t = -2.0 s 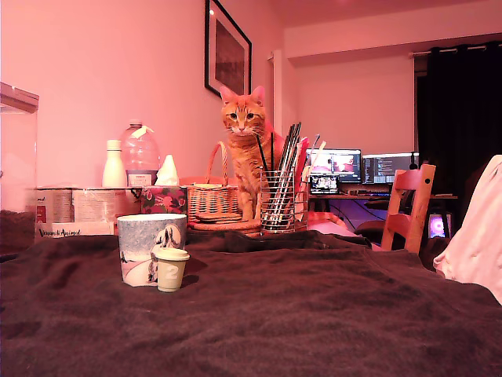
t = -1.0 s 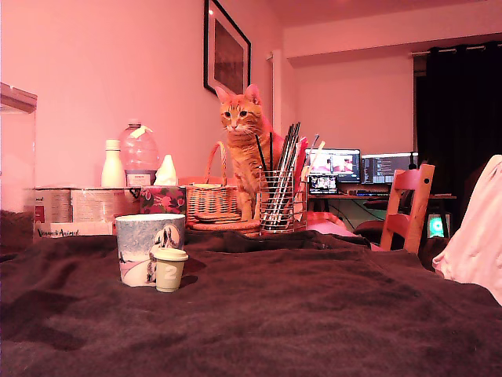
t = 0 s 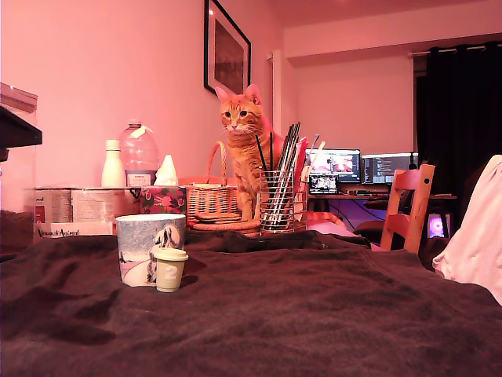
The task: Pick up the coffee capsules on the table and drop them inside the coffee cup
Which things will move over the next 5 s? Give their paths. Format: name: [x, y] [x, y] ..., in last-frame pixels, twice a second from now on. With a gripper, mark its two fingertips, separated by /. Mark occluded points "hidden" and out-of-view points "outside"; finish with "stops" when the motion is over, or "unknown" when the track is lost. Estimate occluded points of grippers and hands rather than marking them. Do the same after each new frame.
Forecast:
pale green coffee capsule: [170, 269] [170, 269] [170, 269] [170, 269] [170, 269] [171, 270] [178, 270] [188, 269] [196, 269] [197, 269] [201, 260]
gripper: outside/[31, 136] [17, 167]/[50, 154] [40, 196]/[73, 185] [74, 242]/[105, 235] [126, 253]/[155, 252] [151, 271]/[179, 273] [166, 282]/[195, 284] [165, 278]/[194, 281] [180, 282]/[207, 287] [191, 281]/[205, 284] [190, 282]/[204, 285]

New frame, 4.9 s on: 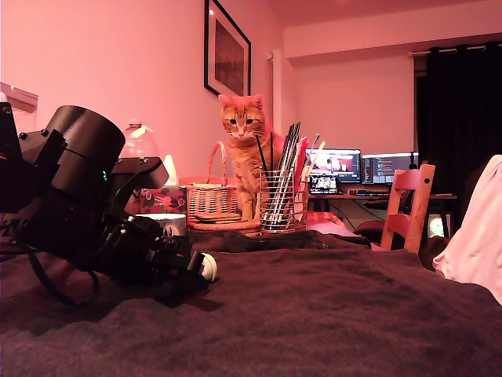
pale green coffee capsule: [198, 269] [209, 239] [210, 189] [165, 171] [135, 184] [139, 174] [143, 177] [146, 200] [145, 205] hidden hidden
gripper: [191, 282]/[205, 284] [202, 266]/[215, 267] [207, 205]/[219, 203] [150, 183]/[163, 181] [129, 191]/[142, 189] [133, 181]/[146, 179] [133, 183]/[145, 180] [139, 218]/[152, 215] [140, 216]/[153, 214] [135, 218]/[159, 212] [155, 175]/[156, 174]

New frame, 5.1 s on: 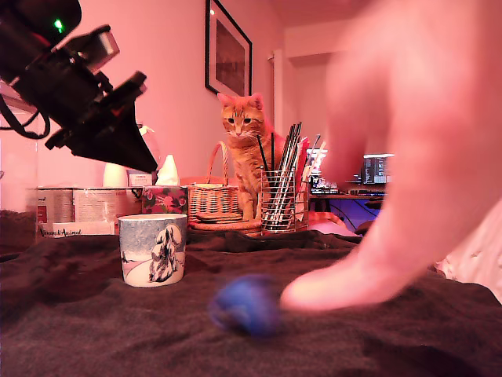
blue coffee capsule: [246, 306] [185, 295] stops
gripper: [154, 169]/[155, 168] [148, 177]/[149, 176] [149, 141]/[150, 141] [150, 96]/[151, 95] [164, 118]/[164, 117] [162, 143]/[162, 142] [154, 154]/[160, 152] [153, 172]/[157, 180] [159, 218]/[161, 228] [185, 219]/[187, 228] [183, 257]/[182, 268]

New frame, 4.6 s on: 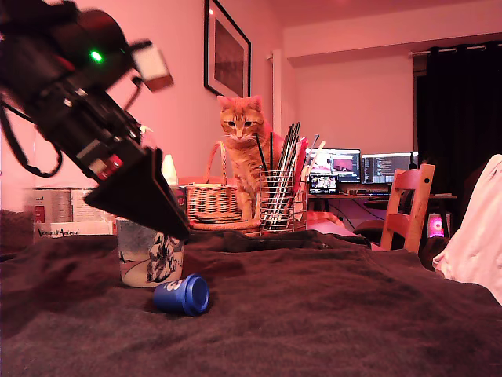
blue coffee capsule: [185, 295] [184, 296] [182, 297] [181, 298] [189, 246] [192, 196] [179, 155] [166, 114] [156, 102] [151, 135] [145, 167]
gripper: [186, 225]/[187, 235] [182, 265]/[181, 277] [181, 291]/[177, 306] [183, 308]/[180, 320] [192, 276]/[191, 281] [194, 211]/[199, 210] [198, 180]/[208, 173] [190, 122]/[202, 114] [131, 109]/[144, 102] [124, 115]/[137, 109] [135, 177]/[149, 173]

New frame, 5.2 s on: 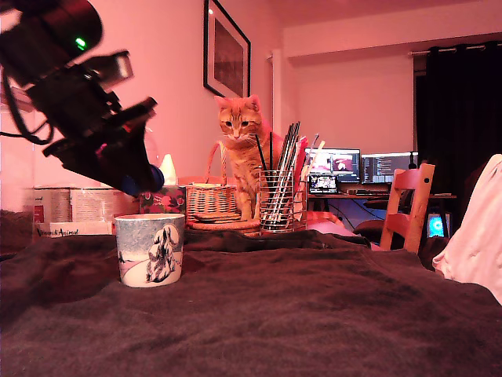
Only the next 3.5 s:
blue coffee capsule: [143, 180] [144, 188] [146, 196] hidden hidden hidden hidden hidden
gripper: [138, 192]/[152, 188] [142, 206]/[157, 203] [142, 208]/[156, 204] [139, 208]/[159, 203] [155, 171]/[156, 171] [152, 118]/[153, 118] [87, 141]/[87, 141] [2, 142]/[3, 142]

